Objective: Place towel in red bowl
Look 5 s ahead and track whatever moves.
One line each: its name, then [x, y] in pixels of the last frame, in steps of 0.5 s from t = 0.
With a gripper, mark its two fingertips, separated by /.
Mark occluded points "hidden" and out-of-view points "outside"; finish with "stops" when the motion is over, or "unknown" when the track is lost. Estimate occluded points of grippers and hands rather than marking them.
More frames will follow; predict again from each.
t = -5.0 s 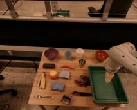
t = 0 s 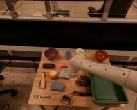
robot's right gripper: [71, 85]/[65, 72] [72, 85]/[65, 73] [71, 84]/[64, 71] [70, 81]/[65, 68] [68, 78]/[65, 65] [65, 79]/[62, 66] [64, 80]/[61, 68] [65, 80]/[63, 68] [67, 80]/[64, 68] [68, 80]/[65, 68] [69, 80]/[66, 68]

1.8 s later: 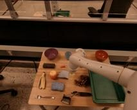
robot's right gripper: [69, 79]/[66, 66] [66, 78]/[63, 65] [63, 80]/[60, 68] [65, 79]/[63, 67] [66, 80]/[63, 68] [67, 80]/[65, 68] [68, 80]/[66, 68] [69, 80]/[66, 68] [69, 80]/[67, 68] [69, 80]/[67, 69] [68, 77]/[67, 72]

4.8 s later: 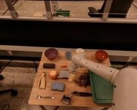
grey-blue folded towel: [64, 75] [63, 74] [62, 73] [65, 70] [68, 68] [73, 64] [78, 61] [82, 58] [84, 57] [85, 56] [87, 55]
robot's right gripper: [69, 78]/[67, 70] [69, 74]/[68, 73] [67, 74]/[67, 73] [68, 72]/[68, 71] [76, 70]/[76, 69] [86, 67]/[86, 65] [88, 64]/[88, 63] [87, 61]/[87, 60] [84, 59]/[84, 58] [86, 57]/[86, 56] [90, 55]/[90, 54]

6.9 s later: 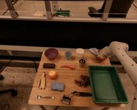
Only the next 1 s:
robot's right gripper: [98, 55]/[98, 54] [98, 56]/[99, 54] [98, 56]/[100, 51]

